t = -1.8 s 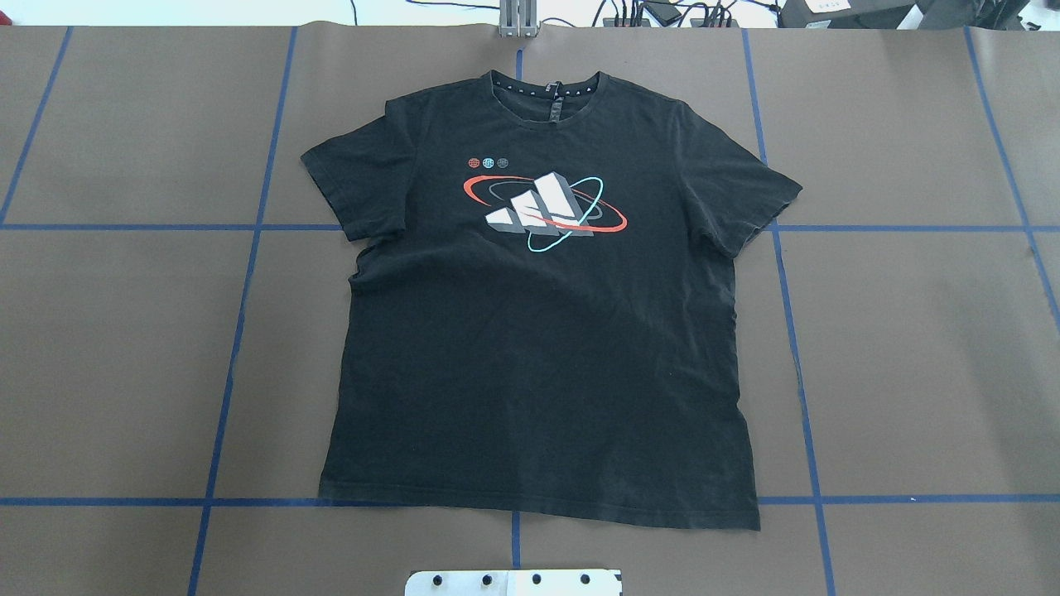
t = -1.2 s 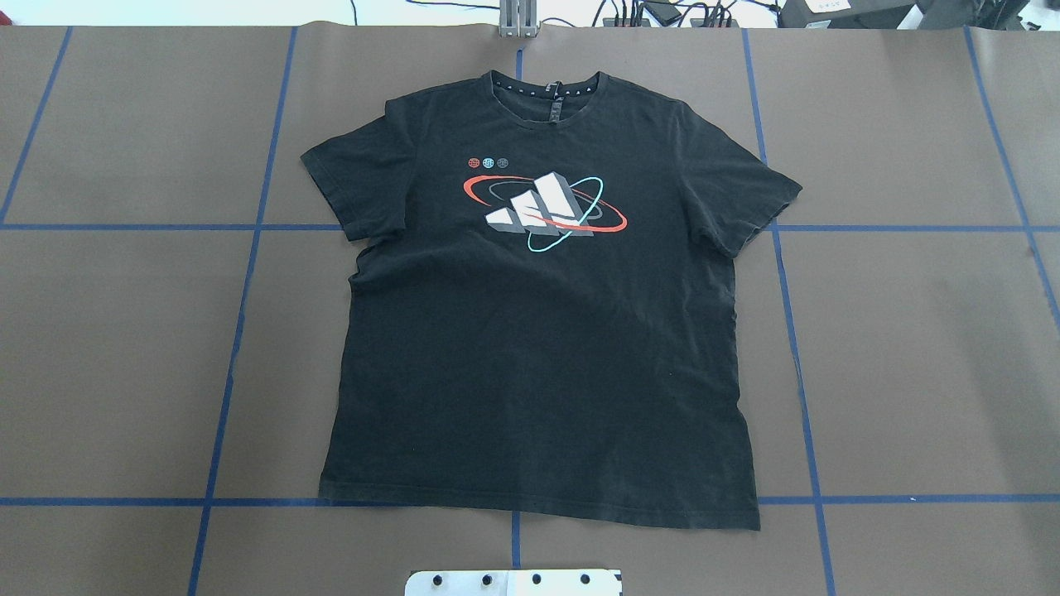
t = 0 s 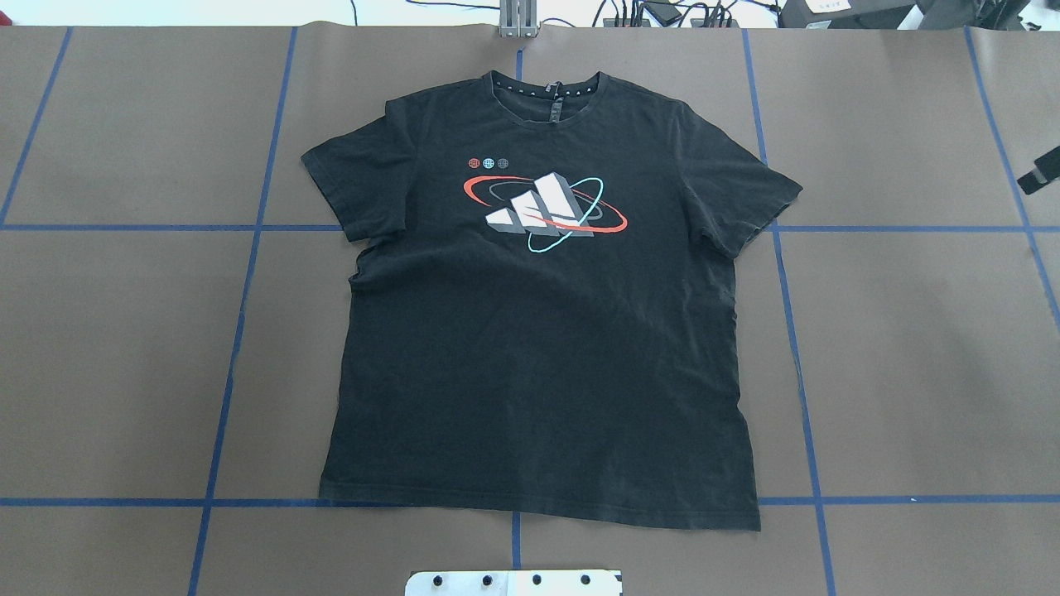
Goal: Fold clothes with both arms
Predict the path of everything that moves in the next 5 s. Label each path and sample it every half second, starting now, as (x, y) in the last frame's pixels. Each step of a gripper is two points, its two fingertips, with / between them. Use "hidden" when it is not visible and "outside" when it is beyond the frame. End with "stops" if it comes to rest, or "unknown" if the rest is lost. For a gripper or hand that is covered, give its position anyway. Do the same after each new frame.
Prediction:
robot's right gripper: (1023, 188)/outside (898, 143)/(956, 132) (806, 159)/(857, 158) (775, 180)/(821, 182) (774, 190)/(808, 191) (778, 192)/(797, 193) (786, 187)/(786, 187) (762, 159)/(762, 159) (682, 143)/(682, 143) (618, 155)/(619, 155) (610, 164)/(611, 164)

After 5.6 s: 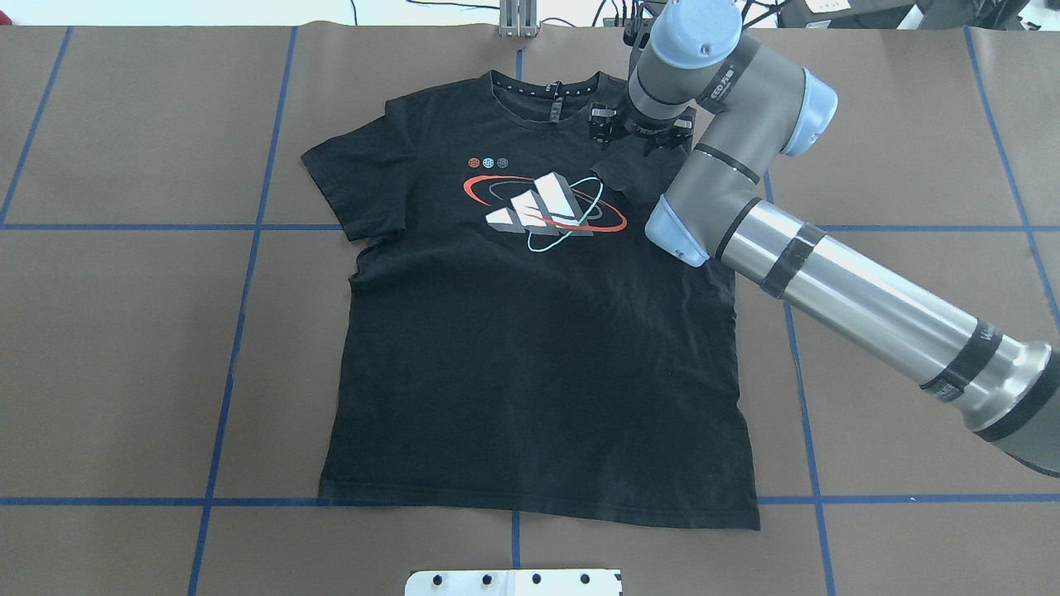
robot's left gripper: outside (33, 115)/(90, 127) (155, 135)/(209, 137) (239, 143)/(292, 143) (275, 149)/(318, 150) (287, 147)/(322, 148) (294, 148)/(325, 149) (303, 150)/(321, 151) (301, 153)/(319, 153) (304, 153)/(317, 153) (317, 150)/(318, 150)
robot's right gripper: (607, 143)/(651, 147) (679, 151)/(738, 148) (822, 166)/(879, 156) (897, 183)/(951, 170) stops

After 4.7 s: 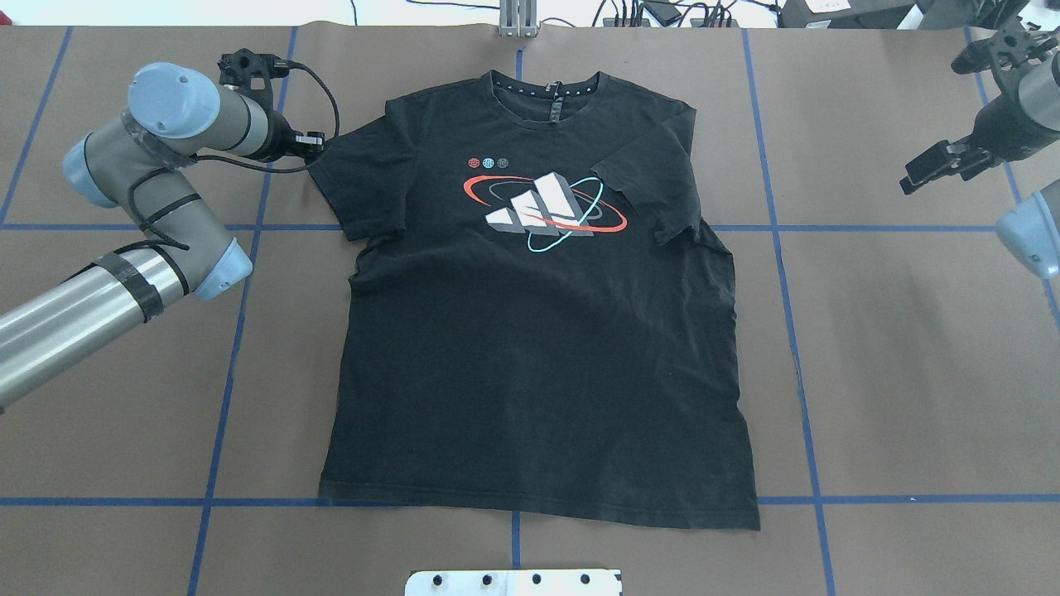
robot's left gripper: (309, 153)/(313, 153) (324, 148)/(324, 148) (382, 133)/(383, 133) (441, 142)/(441, 142) (458, 147)/(459, 147) (459, 147)/(489, 138) (399, 180)/(456, 168) (340, 281)/(398, 275) (328, 371)/(387, 367) (326, 452)/(386, 447) (313, 477)/(374, 473)
robot's right gripper: (903, 189)/(957, 176) (902, 188)/(956, 175) (902, 187)/(956, 174) (902, 187)/(956, 174) (902, 188)/(956, 175) (899, 186)/(954, 175) (853, 212)/(909, 209) (831, 287)/(883, 288) (810, 384)/(868, 387) (787, 456)/(849, 460) (782, 466)/(844, 470)

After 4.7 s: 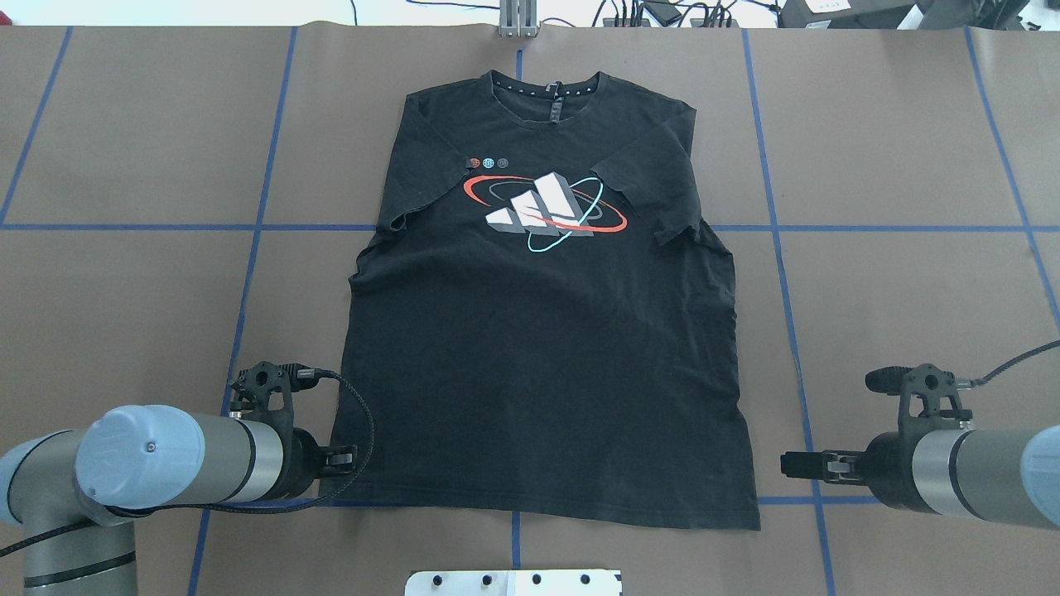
robot's left gripper: (320, 465)/(381, 460) (311, 482)/(372, 479) (313, 497)/(370, 495) (325, 499)/(356, 498) (334, 499)/(338, 498) stops
robot's right gripper: (783, 463)/(846, 467) (782, 467)/(844, 470) (781, 467)/(844, 470) (781, 467)/(843, 470) (780, 467)/(842, 470) (777, 474)/(839, 478) (757, 496)/(821, 503) (734, 504)/(795, 512) (737, 514)/(786, 519) (742, 518)/(780, 522) (743, 521)/(779, 524)

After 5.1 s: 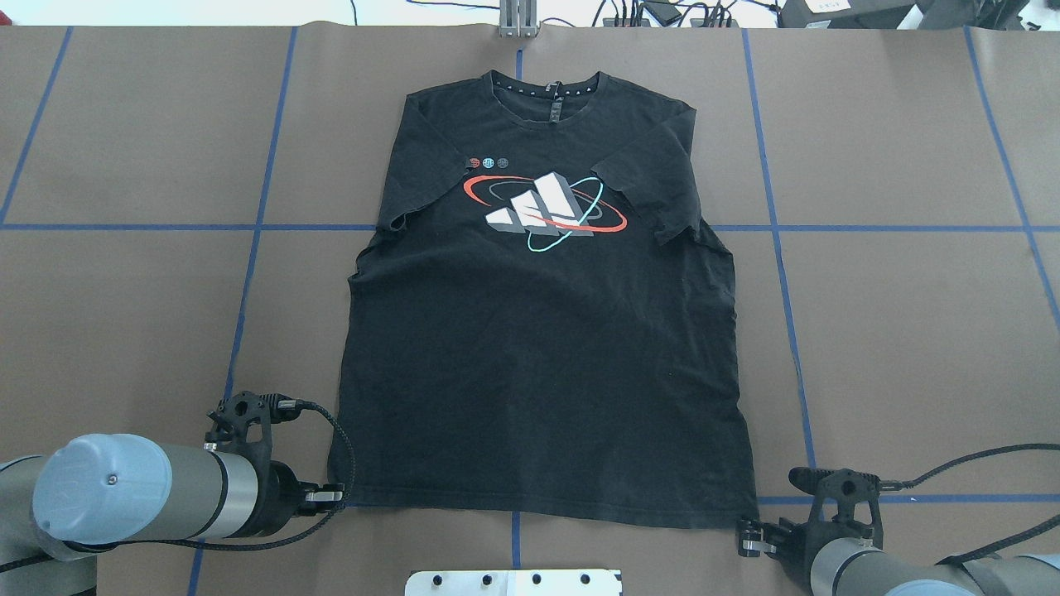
black printed T-shirt: (543, 310) (543, 310) (543, 310) (543, 310) (543, 310) (543, 310) (543, 310) (544, 311) (544, 322) (541, 348) (538, 373)
robot's left gripper: (337, 502)/(337, 502) (337, 502)/(337, 502) (336, 502)/(336, 502) (336, 502)/(336, 502) (336, 502)/(336, 502) (336, 502)/(336, 502) (335, 505)/(335, 505) (336, 506)/(336, 506) (328, 518)/(328, 518) (292, 539)/(292, 539) (268, 578)/(268, 578)
robot's right gripper: (743, 522)/(778, 525) (750, 523)/(768, 524) (750, 523)/(768, 525) (750, 525)/(767, 526) (749, 525)/(767, 526) (738, 523)/(756, 525) (734, 513)/(748, 514) (751, 518)/(753, 518) (754, 531)/(755, 531) (760, 579)/(762, 579) outside

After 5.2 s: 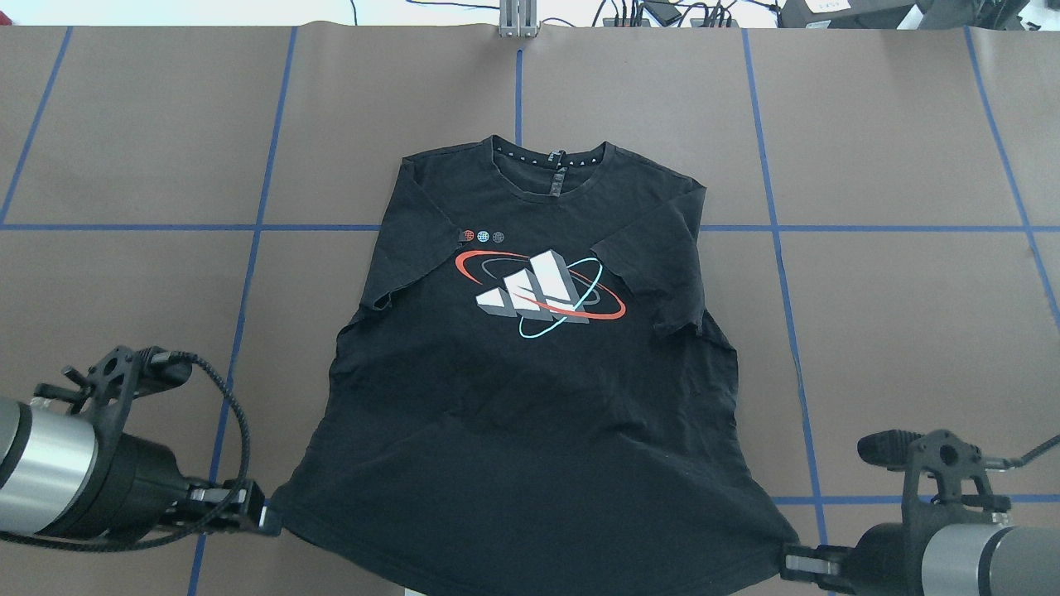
black printed T-shirt: (537, 384) (536, 339) (532, 303) (536, 283) (540, 262) (538, 255) (537, 233) (535, 235) stops
robot's left gripper: (274, 536)/(274, 536) (322, 373)/(322, 373) (306, 239)/(306, 239) (360, 168)/(360, 168) (370, 134)/(370, 134) (366, 130)/(366, 130) (351, 108)/(351, 108) (361, 108)/(361, 108) (363, 115)/(375, 116) (317, 141)/(369, 148) (289, 220)/(344, 229)
robot's right gripper: (783, 566)/(785, 567) (770, 437)/(772, 437) (761, 335)/(762, 336) (747, 264)/(748, 265) (727, 180)/(729, 181) (724, 164)/(726, 165) (742, 156)/(744, 157) (724, 162)/(725, 162) (713, 167)/(728, 170) (716, 178)/(778, 183) (755, 233)/(817, 232)

